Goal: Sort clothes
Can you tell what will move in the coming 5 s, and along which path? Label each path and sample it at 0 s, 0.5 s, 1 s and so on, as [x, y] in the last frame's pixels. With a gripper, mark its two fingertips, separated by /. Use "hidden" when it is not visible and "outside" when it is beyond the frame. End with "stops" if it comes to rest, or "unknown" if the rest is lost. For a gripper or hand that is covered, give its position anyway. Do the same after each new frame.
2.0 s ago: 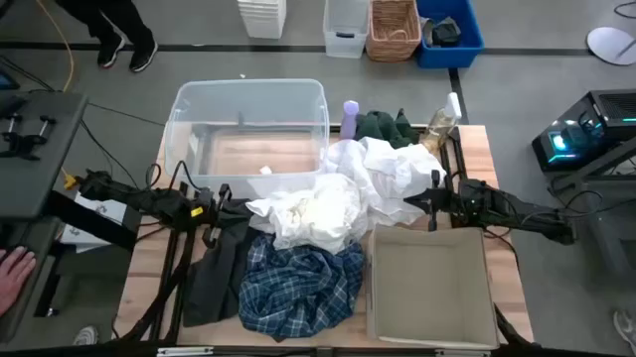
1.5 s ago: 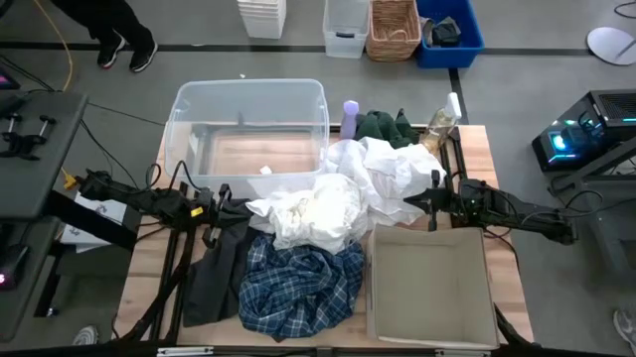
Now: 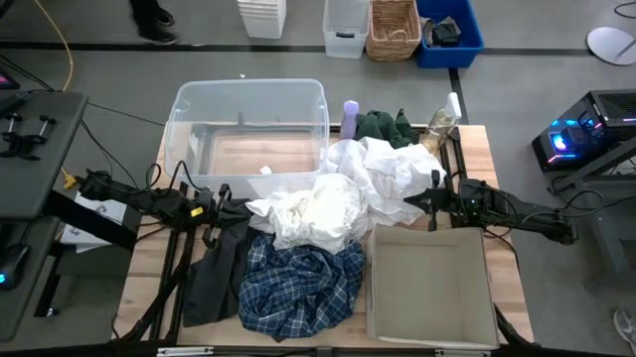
white dress shirt: [384, 180] [384, 180] [384, 180] [384, 180] [384, 180] [384, 180] [384, 180] [384, 180] [384, 180] [384, 182] [368, 157]
robot's right gripper: [403, 201]/[403, 201] [403, 201]/[403, 201] [403, 201]/[403, 201] [403, 201]/[403, 201] [403, 201]/[403, 201] [403, 199]/[403, 199] [407, 183]/[407, 183] [426, 163]/[426, 163] [372, 179]/[379, 167] [360, 180]/[375, 167] [381, 184]/[383, 182]

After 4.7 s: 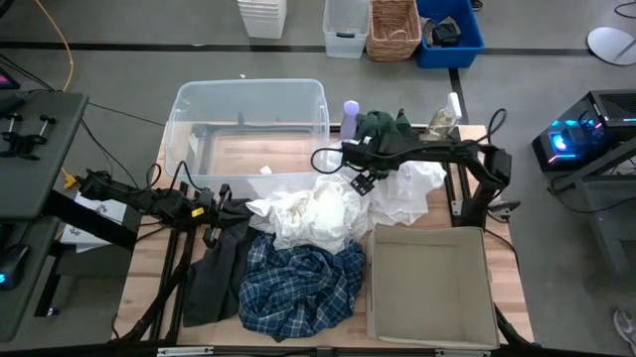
white dress shirt: [384, 182] [357, 141] [331, 99] [303, 82] [280, 149] [297, 158] [297, 157] [296, 157] [297, 152] [291, 145] [277, 145]
robot's right gripper: [368, 182]/[384, 168] [382, 177]/[382, 177] [396, 73]/[396, 73] [317, 18]/[317, 18] [258, 104]/[258, 104] [284, 126]/[291, 112] [361, 151]/[368, 134] [344, 168]/[350, 153] [334, 152]/[335, 151] [308, 86]/[308, 86] [259, 108]/[261, 105]

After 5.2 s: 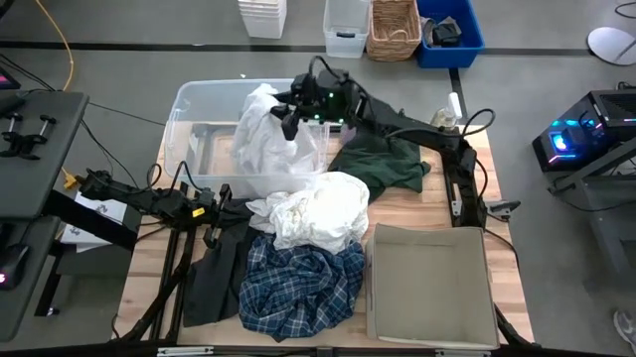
off-white garment: [320, 214] [320, 214] [320, 214] [320, 214] [320, 213] [318, 220] [299, 135] [268, 124] [253, 136] [265, 145] [265, 145]
robot's right gripper: [266, 108]/[272, 99] [295, 129]/[301, 114] [296, 184]/[296, 168] [322, 234]/[320, 215] [325, 237]/[327, 220] [327, 215]/[327, 214] [332, 71]/[332, 70] [273, 36]/[273, 35] [254, 127]/[256, 124] [300, 132]/[304, 114] [340, 211]/[338, 191]

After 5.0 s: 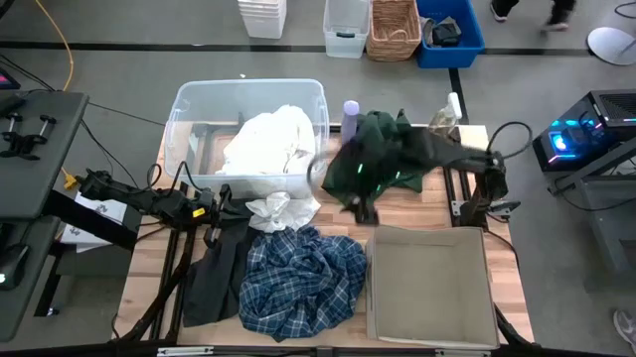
small white cloth: [281, 212] [281, 212] [280, 212] [280, 213] [281, 218] [270, 126] [274, 130] [276, 137] stops
robot's right gripper: [340, 211]/[338, 191] [281, 235]/[280, 215] [267, 217]/[268, 199] [275, 217]/[275, 209] [274, 214]/[274, 214] [278, 75]/[278, 75] [269, 123]/[273, 116] [310, 124]/[322, 108] [375, 138]/[391, 127] [365, 166]/[382, 164] [372, 170]/[389, 174]

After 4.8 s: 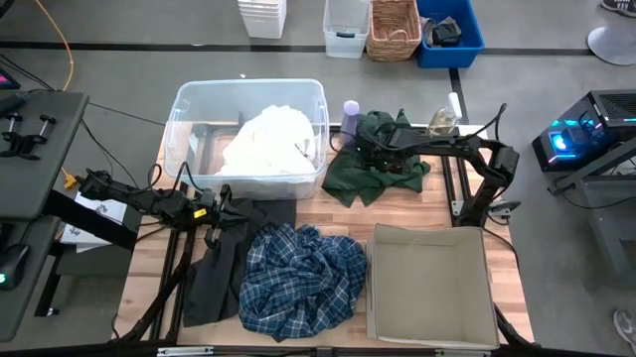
dark green garment: [378, 160] [376, 158] [375, 156] [426, 166] [449, 229] [444, 269] [439, 300] [417, 290] stops
robot's right gripper: [369, 167]/[386, 169] [376, 187]/[385, 188] [380, 157]/[382, 157] [453, 126]/[452, 124] [495, 186]/[491, 183] [467, 267]/[465, 266] [456, 300]/[458, 299] [407, 264]/[418, 260] [382, 278]/[391, 273] [309, 244]/[312, 228] [299, 268]/[294, 244]

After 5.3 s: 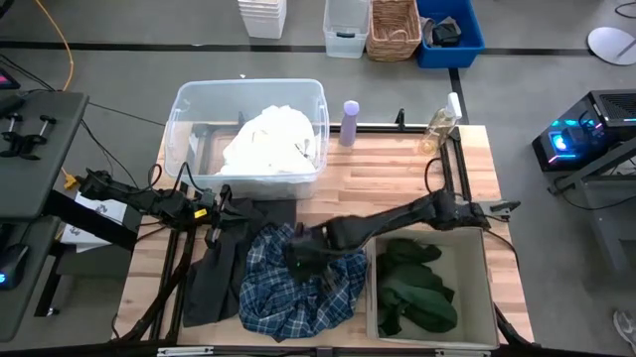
blue plaid shirt: [300, 282] [304, 278] [304, 266] [340, 266] [375, 267] [402, 269] [401, 279] stops
robot's right gripper: [312, 285]/[300, 264] [312, 274]/[306, 255] [316, 250]/[316, 248] [354, 213]/[354, 210] [433, 240]/[434, 238] [464, 295]/[466, 293] [424, 300]/[426, 300] [430, 317]/[440, 305] [435, 304]/[443, 287] [344, 231]/[355, 220] [344, 234]/[353, 223]

